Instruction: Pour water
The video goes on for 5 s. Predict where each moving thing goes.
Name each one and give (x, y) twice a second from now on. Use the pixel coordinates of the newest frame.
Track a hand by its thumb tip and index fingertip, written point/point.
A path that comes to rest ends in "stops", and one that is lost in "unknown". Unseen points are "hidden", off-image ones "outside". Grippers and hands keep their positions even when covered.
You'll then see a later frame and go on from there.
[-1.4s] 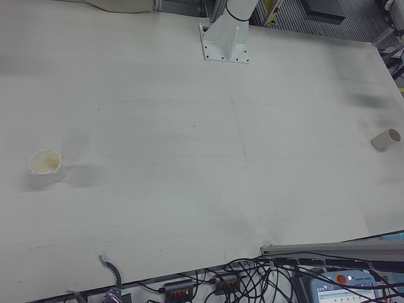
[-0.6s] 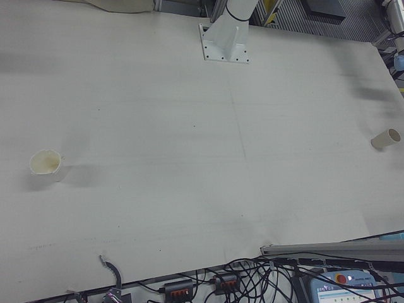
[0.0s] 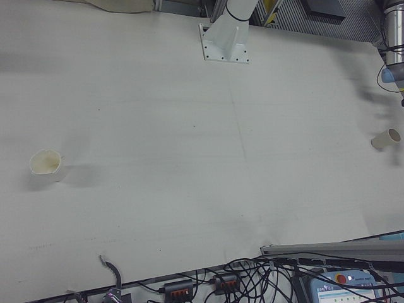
beige cylindrical cup: (386, 138) (386, 138) (386, 138) (386, 138) (386, 138) (386, 138) (386, 138) (388, 140) (390, 142) (393, 143) (394, 143)
right robot hand: outside outside outside (386, 125)/(403, 148) (384, 125)/(403, 147) (382, 124)/(397, 146) (379, 123)/(389, 145) (380, 127)/(389, 146) (381, 132)/(393, 147) (382, 137)/(397, 148) (383, 136)/(399, 148)

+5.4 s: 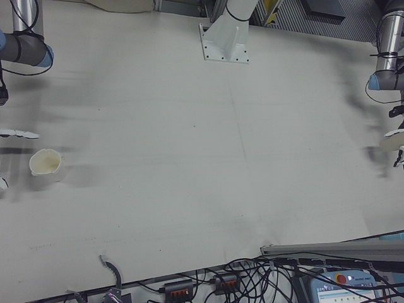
white paper cup: (47, 165) (58, 165) (69, 164) (81, 164) (88, 118) (95, 71) (134, 53) (219, 82) (263, 96) (202, 114) (112, 133)
beige cylindrical cup: (395, 142) (397, 141) (398, 140) (400, 140) (372, 136) (344, 133) (315, 126) (289, 113) hidden hidden hidden
left robot hand: (39, 136)/(7, 187) (56, 142)/(33, 183) (72, 147)/(59, 179) (89, 152)/(85, 174) (105, 112)/(100, 116) (121, 71)/(116, 56) (160, 49)/(166, 31) (235, 57)/(266, 63) (272, 76)/(300, 85) outside outside
right robot hand: (384, 135)/(400, 148) (386, 134)/(401, 147) (388, 134)/(403, 146) (390, 133)/(403, 146) (363, 129)/(375, 142) (334, 125)/(344, 138) (310, 116)/(313, 129) (294, 103)/(280, 115) (284, 100)/(269, 112) (310, 105)/(302, 117) (345, 111)/(348, 124)

